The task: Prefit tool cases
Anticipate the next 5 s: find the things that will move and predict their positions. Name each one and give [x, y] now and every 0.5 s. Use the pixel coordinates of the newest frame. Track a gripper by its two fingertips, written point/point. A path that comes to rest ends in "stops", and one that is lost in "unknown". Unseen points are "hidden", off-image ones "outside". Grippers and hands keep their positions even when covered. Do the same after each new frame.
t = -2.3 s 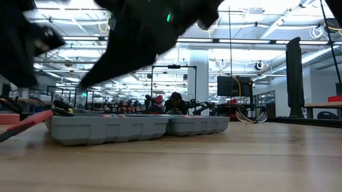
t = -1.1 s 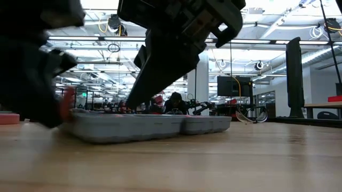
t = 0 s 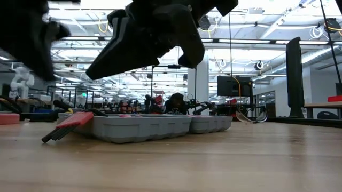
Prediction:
gray plastic tool case: [144, 126] [145, 126] [145, 126] [147, 126] [148, 125] [148, 125] [148, 125] [148, 125] [151, 125] [153, 125] [154, 125]
hex key set in red holder: [69, 125] [70, 125] [71, 125] [84, 124] [89, 123] [89, 123] [89, 123] [90, 123] [99, 123] [105, 124] [108, 124]
robot's left gripper: [50, 86]/[50, 86] outside outside outside [80, 4]/[80, 3] [42, 71]/[37, 58] [67, 109]/[66, 102] [82, 118]/[86, 107] [89, 122]/[92, 112] [105, 118]/[109, 107] [105, 118]/[109, 107]
robot's right gripper: [91, 73]/[91, 73] [96, 86]/[88, 76] [81, 115]/[71, 89] [97, 119]/[87, 94] [131, 75]/[129, 60] [239, 57]/[232, 49] [264, 11]/[260, 8] [275, 6]/[270, 3] [279, 2]/[275, 1] [272, 7]/[270, 4] [212, 69]/[212, 68]

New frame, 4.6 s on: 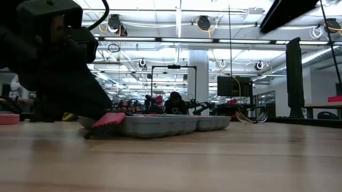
gray plastic tool case: [154, 125] [154, 125] [154, 125] [152, 125] [149, 124] [145, 125] [144, 125] stops
hex key set in red holder: [106, 124] [108, 124] [109, 124] [116, 124] [124, 121] [137, 91] [134, 80] [125, 77] [122, 73] [119, 94] [114, 107]
silver metal hand tool: hidden hidden hidden [169, 111] [166, 111] [162, 111] [161, 111] hidden hidden hidden hidden
robot's left gripper: [107, 117]/[111, 106] [105, 118]/[109, 107] [104, 120]/[107, 109] [124, 131]/[129, 121] [134, 117]/[137, 110] [146, 85]/[147, 82] [139, 78]/[140, 75] [127, 76]/[128, 74] [122, 61]/[123, 58] [116, 91]/[117, 89] [111, 109]/[113, 107]
robot's right gripper: [265, 26]/[264, 22] [203, 72]/[203, 72] [201, 100]/[200, 100] [197, 122]/[197, 121] [193, 126]/[193, 126] [193, 126]/[193, 126] [194, 126]/[196, 127] [178, 108]/[181, 109] [176, 103]/[179, 105] [176, 103]/[178, 104] [160, 84]/[162, 86]

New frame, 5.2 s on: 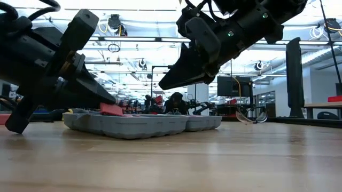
gray plastic tool case: [141, 125] [140, 125] [138, 125] [137, 125] [136, 126] [134, 126] [129, 126] [124, 127] [112, 128] [100, 129] [95, 129]
hex key set in red holder: [112, 111] [106, 112] [100, 112] [95, 113] [95, 113] [88, 112] [76, 112] [63, 112] [48, 113] [33, 114] [27, 115]
robot's left gripper: [108, 113]/[110, 111] [104, 120]/[110, 114] [105, 122]/[113, 114] [88, 125]/[97, 117] [90, 123]/[99, 114] [88, 123]/[106, 105] [72, 116]/[92, 99] [60, 117]/[82, 101] [39, 117]/[65, 103] [14, 112]/[42, 99] [29, 88]/[50, 77]

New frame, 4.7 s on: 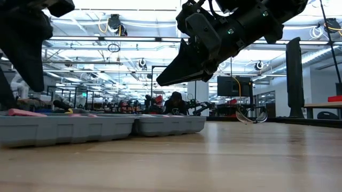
gray plastic tool case: [95, 129] [95, 129] [95, 129] [95, 129] [108, 128] [120, 127] [125, 126] [124, 126] [124, 126] [122, 126] [120, 126]
hex key set in red holder: [27, 115] [27, 115] [27, 115] [27, 115] [39, 115] [52, 115] [58, 115] [60, 115] [62, 115] [60, 114] [58, 114]
robot's left gripper: [10, 105]/[38, 92] [59, 71]/[73, 62] [70, 57]/[72, 56] [58, 72]/[58, 72] [57, 74]/[57, 74] [51, 91]/[51, 91] [55, 114]/[55, 114] [63, 114]/[63, 114] [66, 113]/[66, 113] [60, 77]/[60, 77] [52, 97]/[52, 97]
robot's right gripper: [158, 81]/[159, 82] [142, 46]/[143, 51] [28, 62]/[28, 62] [21, 89]/[21, 89] [22, 115]/[22, 115] [49, 109]/[49, 109] [73, 104]/[73, 104] [90, 114]/[90, 114] [81, 111]/[81, 111] [129, 107]/[129, 107] [150, 123]/[150, 123]

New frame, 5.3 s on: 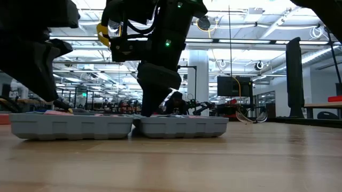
gray plastic tool case: [119, 126] [118, 127] [117, 127] [114, 127] [111, 127] [112, 127] [109, 128] [106, 128] [106, 129] [117, 129] [125, 129]
hex key set in red holder: [57, 114] [57, 115] [57, 115] [55, 115] [52, 115] [53, 116] [50, 116] [47, 116] [44, 116] hidden hidden
robot's left gripper: [52, 100]/[52, 100] [47, 108]/[47, 108] [55, 114]/[55, 114] [66, 93]/[66, 93] [42, 113]/[42, 113] [57, 123]/[57, 123] [71, 122]/[71, 122] [81, 132]/[81, 132] [78, 94]/[78, 94] [46, 108]/[46, 108] [54, 147]/[54, 147]
robot's right gripper: [145, 123]/[145, 123] [146, 130]/[146, 130] [147, 136]/[147, 136] [145, 136]/[145, 136] [144, 135]/[144, 135] [143, 135]/[143, 135] [145, 136]/[145, 136] [144, 136]/[144, 136] [139, 136]/[139, 136] [139, 135]/[139, 135] [144, 136]/[144, 136]

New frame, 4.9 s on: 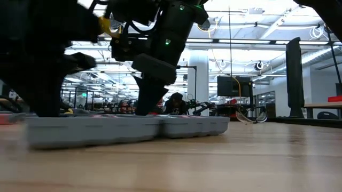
gray plastic tool case: [125, 129] [124, 130] [120, 130] [116, 130] [113, 130] [110, 130] [115, 129] [121, 129] [124, 129] [122, 129] [118, 128]
robot's left gripper: [50, 141]/[50, 141] [58, 149]/[58, 149] [79, 98]/[79, 98] [67, 147]/[67, 147] [61, 157]/[61, 157] [76, 87]/[76, 87] [47, 96]/[47, 96] [61, 46]/[61, 46] [70, 9]/[70, 9] [72, 7]/[72, 7] [72, 6]/[72, 6]
robot's right gripper: [142, 136]/[142, 136] [143, 136]/[143, 136] [140, 135]/[140, 135] [141, 135]/[141, 135] [140, 136]/[140, 136] [132, 134]/[132, 134] [125, 99]/[125, 99] [55, 77]/[55, 77] [62, 119]/[62, 119] [64, 118]/[64, 118] [59, 91]/[59, 91]

